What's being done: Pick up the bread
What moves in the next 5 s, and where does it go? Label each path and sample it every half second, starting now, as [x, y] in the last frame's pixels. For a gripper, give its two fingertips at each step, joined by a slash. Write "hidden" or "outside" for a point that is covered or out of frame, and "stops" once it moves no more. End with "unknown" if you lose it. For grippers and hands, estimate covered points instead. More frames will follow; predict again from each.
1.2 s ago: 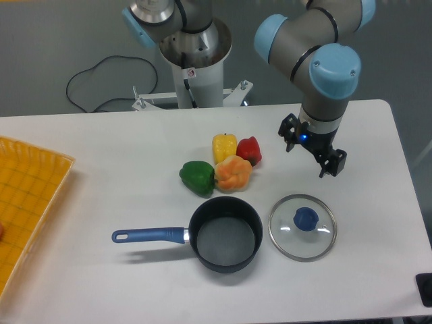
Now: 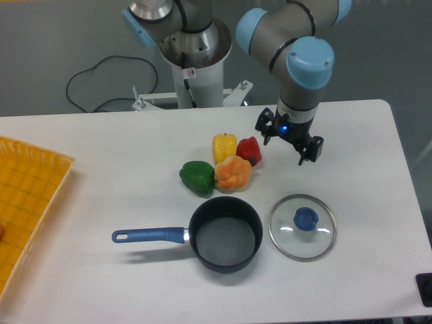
orange knotted bread roll: [234, 173] [234, 173] [234, 173] [234, 173] [234, 173] [235, 175] [241, 175] [250, 174] [264, 169] [278, 164] [292, 159]
gripper: [302, 162]/[269, 144] [288, 159]/[256, 146] [267, 167]/[235, 153] [249, 167]/[222, 152] [246, 167]/[224, 155] [241, 166]/[231, 160] [241, 165]/[237, 163] [250, 163]/[247, 161] [276, 147]/[273, 145] [294, 143]/[291, 140] [297, 145]/[294, 143]

